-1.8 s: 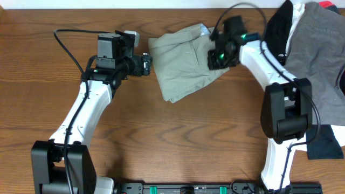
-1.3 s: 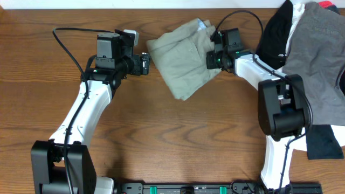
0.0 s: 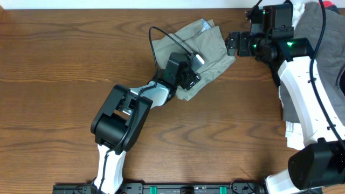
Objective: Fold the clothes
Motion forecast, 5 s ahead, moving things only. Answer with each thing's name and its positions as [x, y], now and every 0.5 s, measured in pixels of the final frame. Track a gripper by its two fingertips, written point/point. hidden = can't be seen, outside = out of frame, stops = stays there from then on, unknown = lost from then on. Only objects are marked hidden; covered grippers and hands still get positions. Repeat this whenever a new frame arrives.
folded khaki shorts: [195, 57] [165, 40] [113, 36] [99, 40] [99, 40] [99, 40] [96, 39] [95, 40] [95, 41] stops
robot's left gripper: [185, 58]/[198, 73] [148, 49]/[166, 53] [101, 53]/[116, 42] [86, 57]/[94, 40] [93, 42]/[111, 39] [83, 30]/[106, 39] [81, 41]/[103, 43] [81, 52]/[100, 42] [83, 53]/[95, 37] [85, 51]/[93, 34] [83, 54]/[93, 37]
robot's right gripper: [226, 42]/[252, 41] [223, 44]/[250, 43] [221, 46]/[248, 44] [220, 46]/[246, 44] [219, 44]/[246, 43] [213, 43]/[239, 40] [212, 44]/[238, 42] [212, 44]/[238, 41] stops

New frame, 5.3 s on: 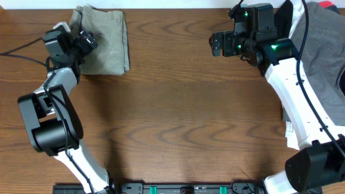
robot's left gripper: [74, 42]/[93, 32] [68, 23]/[98, 26] [58, 21]/[92, 24] [59, 23]/[93, 27] [59, 23]/[93, 27] [59, 23]/[93, 27] [59, 23]/[93, 27] [59, 23]/[93, 27] [59, 23]/[93, 27] [63, 32]/[96, 35] [91, 67]/[122, 74]
robot's right gripper: [210, 40]/[237, 37] [222, 7]/outside outside [232, 1]/outside [259, 10]/outside [243, 88]/[278, 73] [235, 111]/[263, 98] [236, 116]/[264, 103] stops

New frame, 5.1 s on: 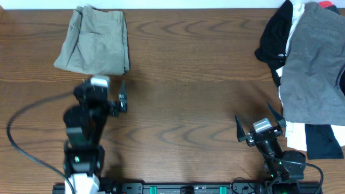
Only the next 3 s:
robot's left gripper: [96, 78]/[126, 85] [101, 102]/[129, 107] [103, 108]/[131, 113] stops

